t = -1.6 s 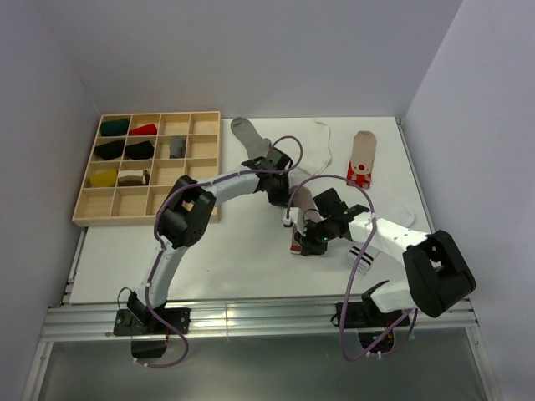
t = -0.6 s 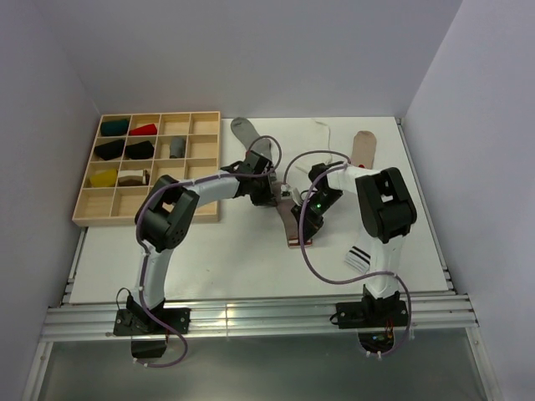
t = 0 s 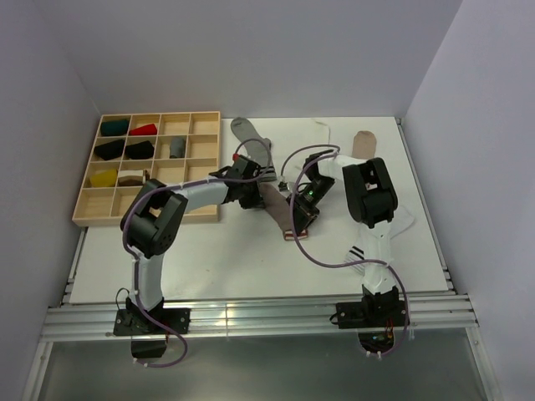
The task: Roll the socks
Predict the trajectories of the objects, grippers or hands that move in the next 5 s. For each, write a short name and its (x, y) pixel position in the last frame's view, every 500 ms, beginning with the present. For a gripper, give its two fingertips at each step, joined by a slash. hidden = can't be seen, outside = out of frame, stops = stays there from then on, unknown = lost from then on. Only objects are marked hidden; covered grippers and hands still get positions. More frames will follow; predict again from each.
robot's left gripper: (263, 206)/(263, 206) (252, 206)/(259, 205) (279, 217)/(286, 219) (288, 226)/(294, 228) (286, 234)/(291, 237) (290, 235)/(290, 235) (288, 233)/(288, 233) (288, 233)/(288, 233) (280, 236)/(280, 236) (279, 242)/(279, 242) (278, 243)/(278, 243)
robot's right gripper: (296, 235)/(297, 235) (293, 238)/(294, 237) (293, 240)/(293, 240) (293, 241)/(294, 241) (293, 241)/(293, 241) (293, 241)/(295, 241) (293, 237)/(298, 237) (313, 222)/(317, 220) (306, 228)/(309, 219) (288, 246)/(289, 230) (287, 251)/(288, 236)

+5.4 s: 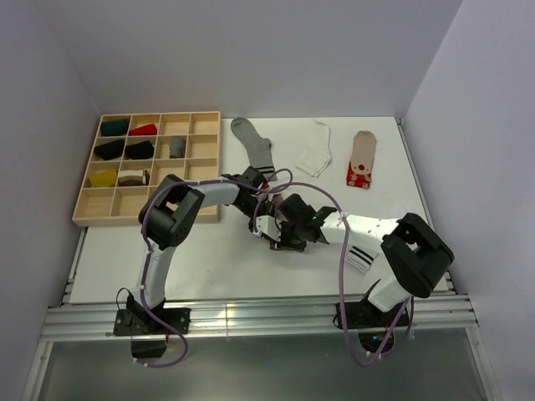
robot's left gripper: (277, 242)/(277, 242) (275, 241)/(277, 240) (268, 226)/(271, 225) (261, 221)/(265, 221) (279, 228)/(285, 230) (286, 232)/(291, 235) (285, 237)/(290, 241) (289, 240)/(289, 240) (290, 241)/(290, 241) (280, 244)/(280, 244) (280, 246)/(280, 246)
robot's right gripper: (287, 248)/(288, 243) (288, 247)/(288, 245) (289, 250)/(289, 248) (292, 246)/(292, 245) (294, 248)/(295, 247) (295, 247)/(296, 246) (295, 247)/(296, 246) (294, 247)/(296, 245) (302, 241)/(306, 237) (306, 231)/(310, 224) (290, 254)/(290, 242)

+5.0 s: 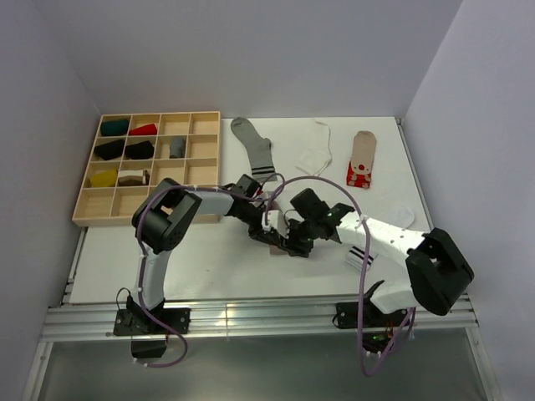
robot's left gripper: (280, 246)/(280, 246) (279, 246)/(279, 246) (277, 245)/(278, 244) (265, 221)/(269, 219) (250, 215)/(253, 214) (268, 226)/(275, 229) (275, 236)/(281, 239) (276, 240)/(281, 243) stops
robot's right gripper: (290, 254)/(290, 242) (284, 258)/(284, 246) (282, 250)/(283, 246) (283, 250)/(283, 246) (284, 247)/(285, 245) (285, 248)/(286, 247) (285, 248)/(286, 247) (285, 248)/(286, 247) (286, 248)/(288, 246) (295, 237)/(299, 233) (305, 232)/(308, 222)

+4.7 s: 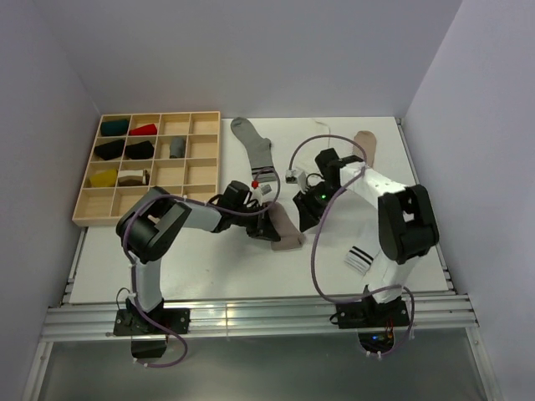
robot's left gripper: (279, 239)/(279, 239) (279, 241)/(279, 241) (276, 245)/(276, 245) (274, 245)/(274, 245) (265, 226)/(270, 224) (242, 210)/(247, 208) (257, 223)/(262, 224) (269, 232)/(275, 237) (270, 237)/(277, 242) (270, 239)/(276, 244) (275, 243)/(275, 243)
robot's right gripper: (300, 230)/(304, 224) (298, 247)/(300, 234) (284, 257)/(283, 242) (281, 252)/(281, 248) (279, 249)/(279, 246) stops

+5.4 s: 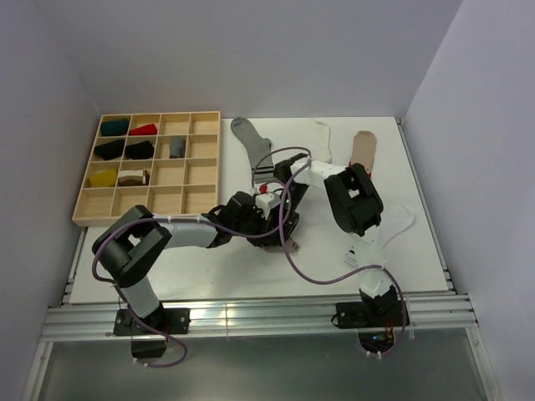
brown sock with striped cuff: (278, 234) (280, 234) (279, 238) (276, 242) (275, 242) stops
robot's left gripper: (276, 243)/(276, 243) (277, 242)/(277, 242) (276, 247)/(276, 247) (273, 253)/(273, 253) (273, 255)/(273, 255) (272, 254)/(272, 254) (262, 232)/(264, 231) (265, 230)/(265, 230) (272, 225)/(273, 225) (272, 225)/(273, 224) (265, 198)/(271, 197)
robot's right gripper: (280, 245)/(282, 243) (293, 224)/(297, 219) (300, 237)/(303, 224) (291, 261)/(290, 243) (283, 268)/(280, 251) (282, 261)/(281, 256) stops

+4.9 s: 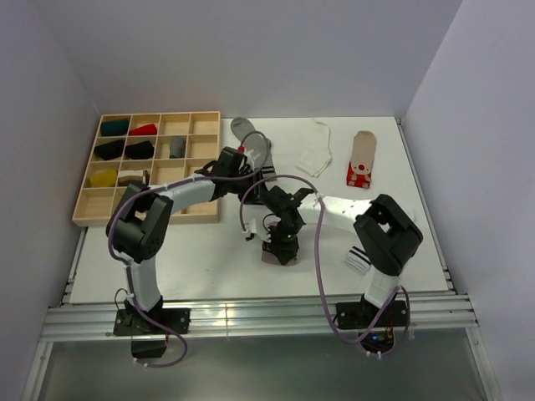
robot's left gripper: (267, 203)/(273, 201) (219, 162)/(226, 160) (253, 225)/(261, 229) (270, 240)/(278, 247) (271, 245)/(278, 252) (275, 246)/(280, 250) (279, 248)/(279, 248) stops
robot's right gripper: (282, 263)/(282, 259) (283, 259)/(283, 256) (283, 258)/(283, 255) (283, 257)/(284, 255) (283, 256)/(284, 254) (285, 256)/(285, 254) (284, 255)/(287, 251) (279, 231)/(285, 226) (275, 231)/(281, 225) (280, 231)/(281, 230) (286, 226)/(286, 226)

